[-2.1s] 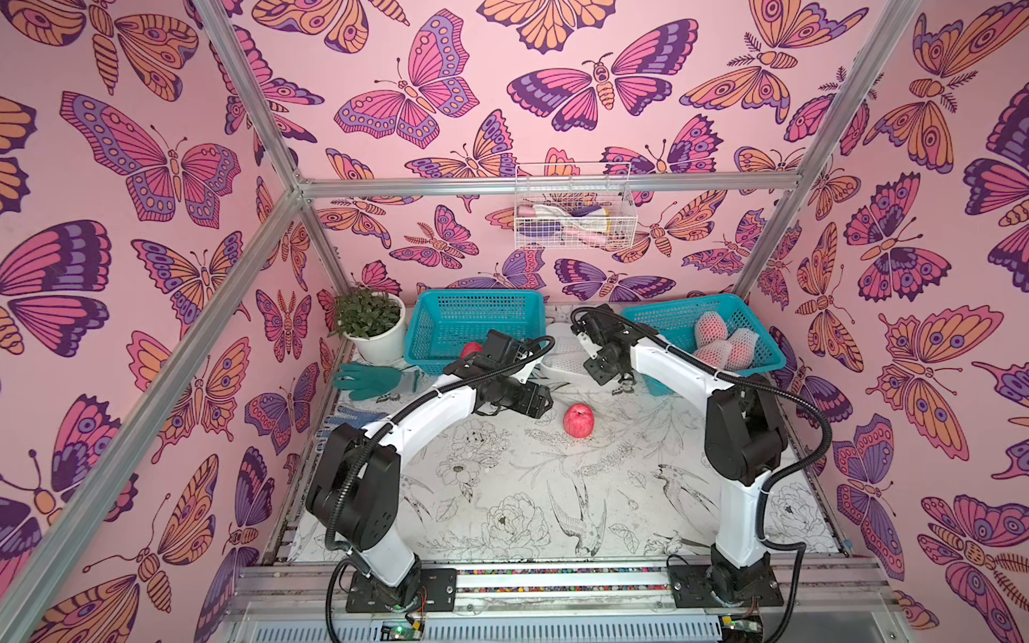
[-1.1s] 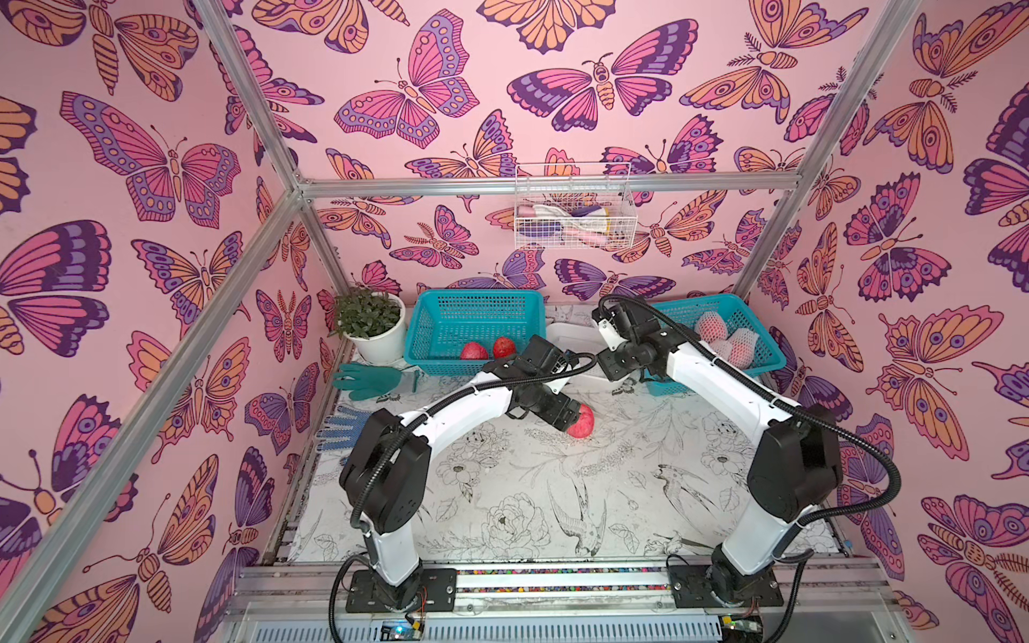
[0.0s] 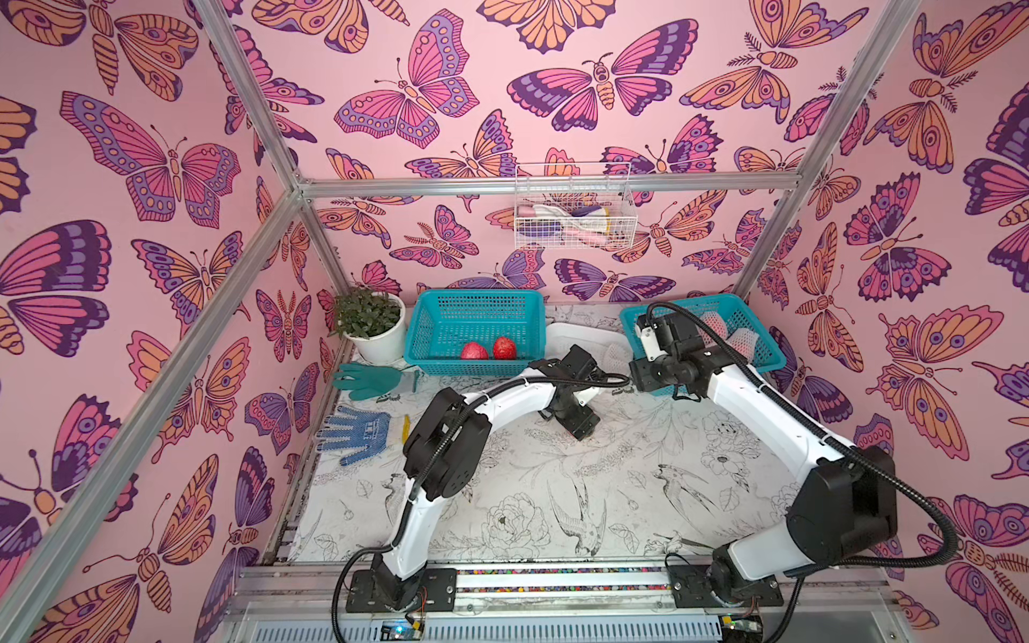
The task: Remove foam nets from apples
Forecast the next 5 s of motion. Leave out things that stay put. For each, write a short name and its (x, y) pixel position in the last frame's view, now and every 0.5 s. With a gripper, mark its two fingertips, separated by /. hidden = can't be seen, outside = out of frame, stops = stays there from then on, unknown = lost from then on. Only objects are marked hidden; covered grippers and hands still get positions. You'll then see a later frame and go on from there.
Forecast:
bare red apple: hidden (577, 428) (537, 403) (491, 375) (449, 349) (450, 349) (448, 349) (445, 350) hidden hidden hidden
robot's left gripper: (568, 414)/(591, 434) (569, 415)/(588, 432) (524, 364)/(546, 377) (442, 342)/(466, 344) (437, 349)/(460, 350) (435, 354)/(462, 355) (426, 335)/(462, 336) (431, 349)/(471, 351) (471, 362)/(508, 368) (485, 362)/(521, 371) (488, 363)/(523, 372)
robot's right gripper: (633, 375)/(660, 367) (632, 375)/(659, 367) (631, 371)/(657, 364) (628, 372)/(654, 365) (620, 369)/(645, 363) (620, 367)/(645, 361) (639, 369)/(668, 364) (704, 341)/(734, 352) (709, 333)/(734, 349) (707, 334)/(727, 347) (714, 341)/(718, 343)

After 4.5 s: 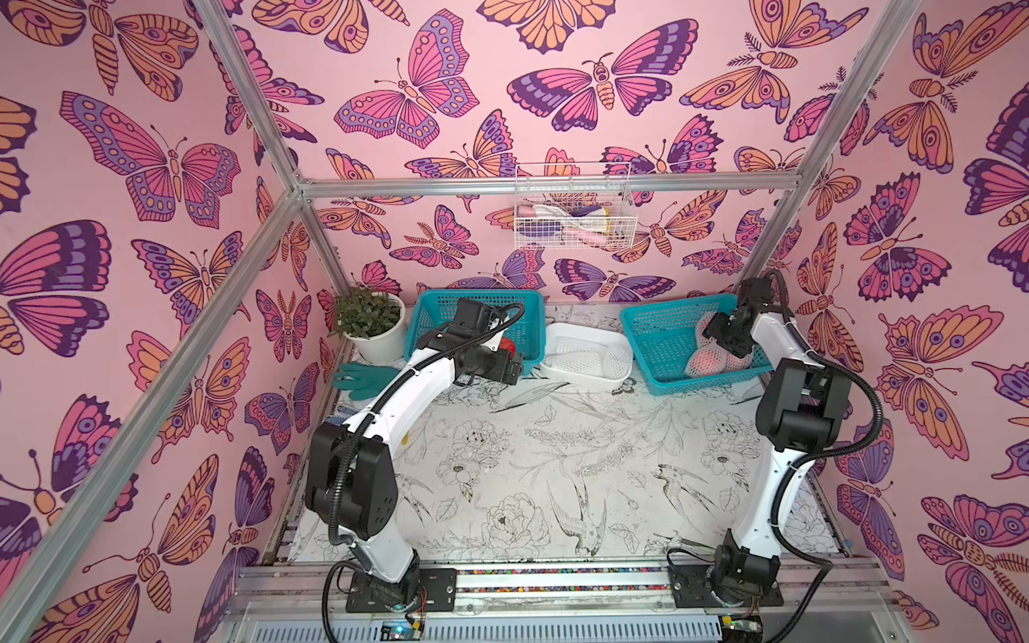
red apple with net sleeve: (706, 362) (704, 362) (703, 362) (684, 352) (656, 349) (606, 377) (592, 384) (568, 413) (568, 425) (572, 429) (575, 433)
white foam net: (709, 358) (707, 358) (704, 358) (686, 348) (656, 344) (606, 371) (591, 379) (567, 408) (567, 420) (571, 424) (575, 428)
robot's left gripper: (485, 362)/(521, 371) (488, 363)/(523, 372) (491, 362)/(526, 372) (496, 361)/(532, 373) (507, 361)/(541, 373) (516, 368)/(548, 378) (507, 379)/(542, 388) (502, 392)/(538, 399) (507, 398)/(545, 401) (526, 399)/(562, 400) (541, 399)/(576, 398)
robot's right gripper: (706, 334)/(727, 347) (714, 340)/(718, 343) (712, 340)/(712, 341) (701, 327)/(701, 327) (660, 318)/(661, 319) (604, 351)/(605, 351) (583, 364)/(583, 364) (560, 386)/(560, 386) (561, 405)/(561, 405) (566, 409)/(567, 409) (569, 412)/(569, 412)

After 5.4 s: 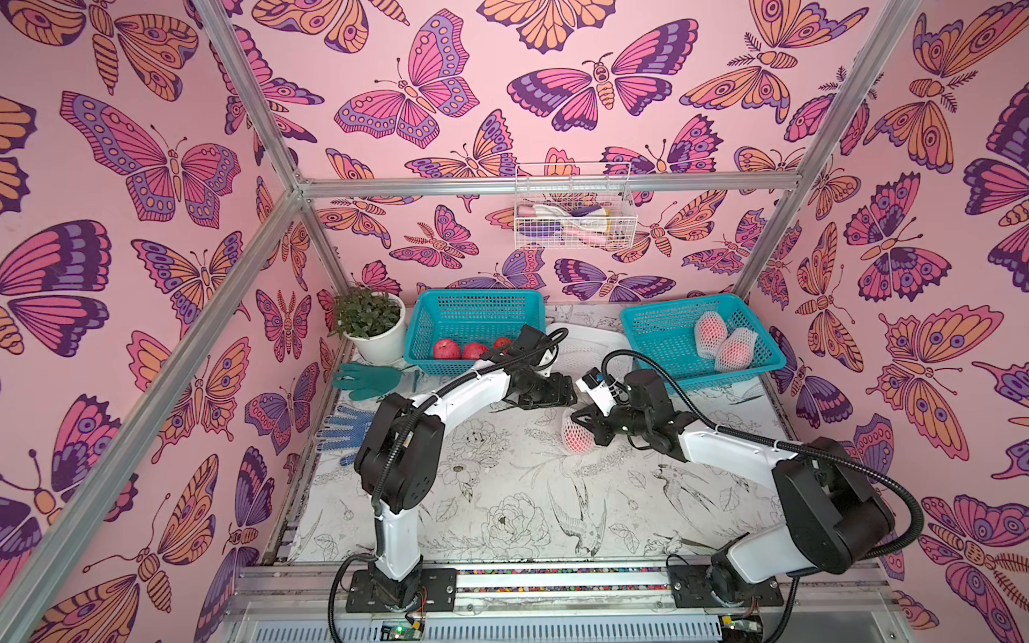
robot's left gripper: (550, 404)/(576, 401) (562, 406)/(572, 405) (568, 408)/(569, 408) (569, 410)/(569, 410) (571, 412)/(572, 412) (572, 412)/(572, 412) (559, 409)/(581, 408) (537, 415)/(562, 422) (551, 416)/(572, 426) (563, 418)/(572, 422) (570, 418)/(573, 419)
robot's right gripper: (572, 418)/(572, 418) (572, 417)/(575, 414) (573, 425)/(586, 410) (578, 438)/(598, 417) (575, 442)/(594, 422) (578, 433)/(586, 423) (579, 428)/(583, 423) (576, 430)/(584, 422) (575, 433)/(587, 421) (572, 433)/(589, 414) (568, 438)/(589, 413)

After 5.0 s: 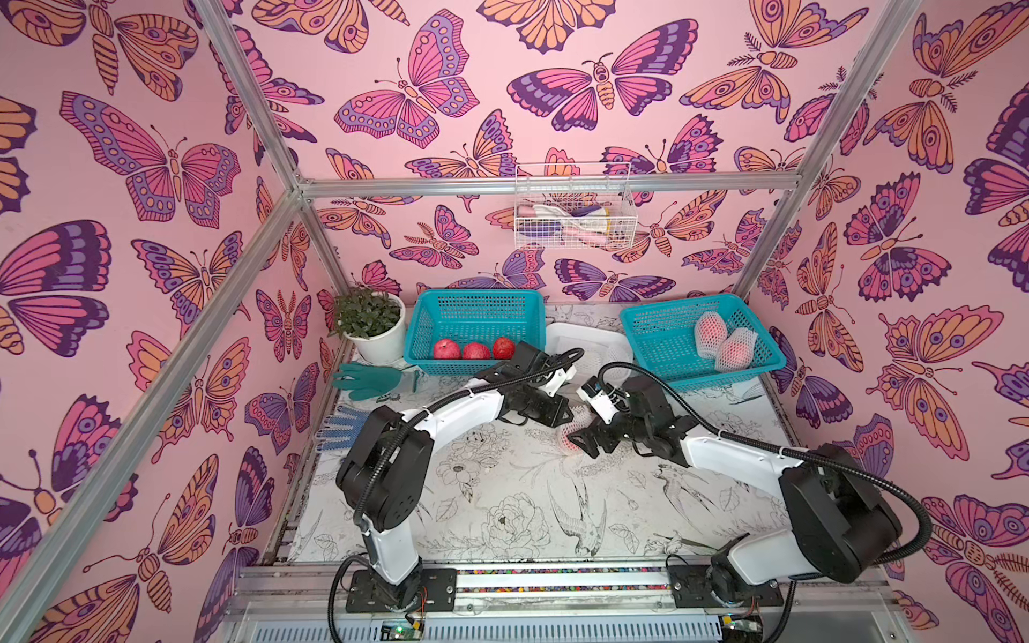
white foam net: (574, 434) (572, 431) (573, 430) (570, 430) (568, 428) (571, 420) (581, 399) (588, 374) (584, 362) (574, 361) (565, 359)
robot's left gripper: (569, 418)/(572, 419) (570, 413)/(571, 414) (570, 414)/(571, 414) (571, 413)/(572, 413) (572, 409)/(573, 409) (569, 403)/(577, 405) (554, 381)/(577, 388) (521, 371)/(547, 377) (516, 383)/(541, 390) stops
robot's right gripper: (568, 438)/(590, 412) (569, 434)/(592, 411) (567, 437)/(585, 418) (571, 428)/(579, 420) (571, 422)/(573, 420) (577, 414)/(578, 413) (579, 408)/(580, 407) (604, 355)/(606, 354) (605, 347)/(606, 346) (602, 358)/(603, 357) (593, 365)/(593, 364)

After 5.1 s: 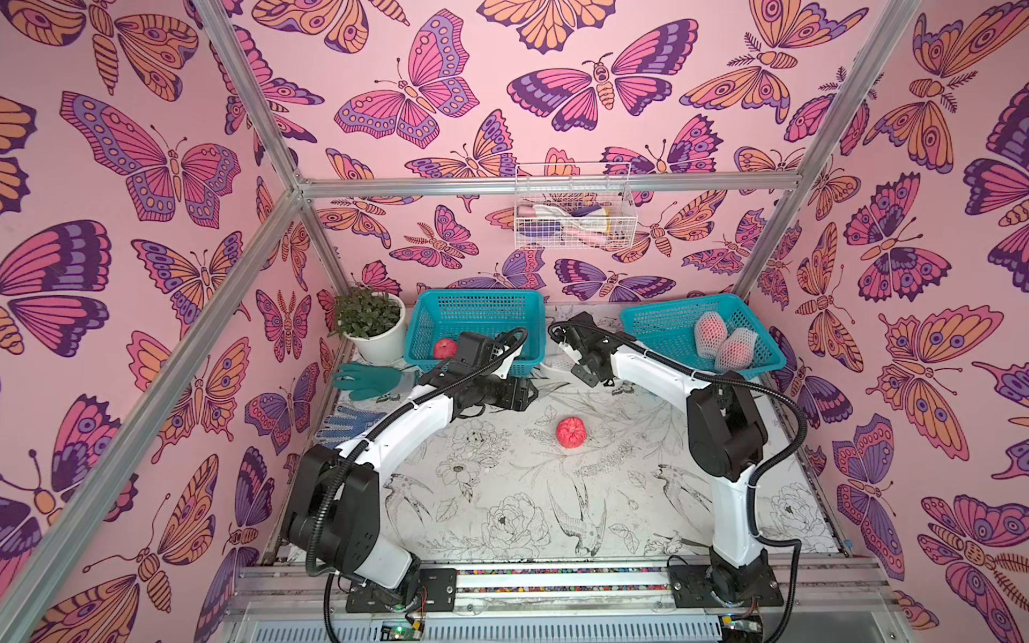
robot's left gripper: (511, 388)/(537, 394) (511, 390)/(536, 395) (511, 390)/(536, 396) (511, 390)/(536, 396) (511, 390)/(536, 396) (511, 390)/(536, 396) (511, 390)/(536, 396) (512, 391)/(535, 396) (515, 392)/(534, 396) (521, 395)/(540, 400) (527, 404)/(551, 414)
robot's right gripper: (593, 364)/(594, 363) (592, 352)/(593, 351) (591, 359)/(591, 359) (589, 369)/(599, 354) (587, 370)/(600, 351) (589, 378)/(604, 357) stops

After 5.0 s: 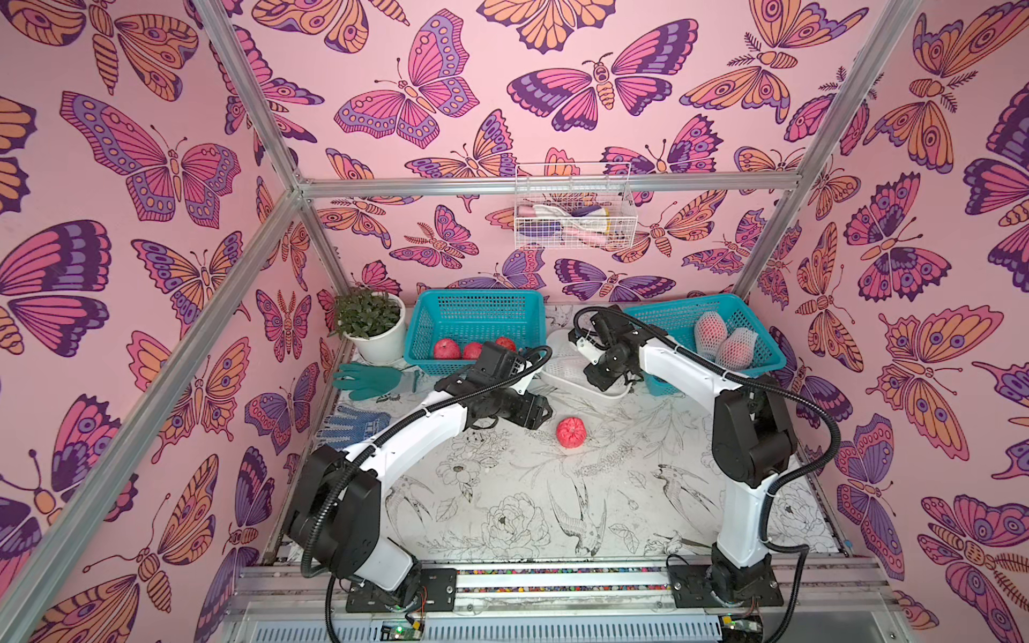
red apple with net sleeve: (571, 432) (571, 432) (571, 432) (571, 432) (572, 432) hidden hidden hidden hidden hidden (518, 357)
robot's left gripper: (527, 404)/(551, 414) (530, 411)/(554, 423) (542, 418)/(567, 435) (551, 421)/(580, 447) (558, 422)/(582, 449) (563, 423)/(579, 443) (551, 397)/(568, 416) (508, 323)/(529, 333) (514, 343)/(533, 351) (511, 352)/(529, 361) (505, 350)/(533, 363)
robot's right gripper: (589, 382)/(599, 372) (592, 386)/(604, 374) (598, 372)/(619, 357) (637, 372)/(665, 363) (640, 371)/(670, 363) (639, 370)/(669, 362) (639, 370)/(669, 362) (635, 366)/(665, 359) (634, 358)/(664, 350) stops

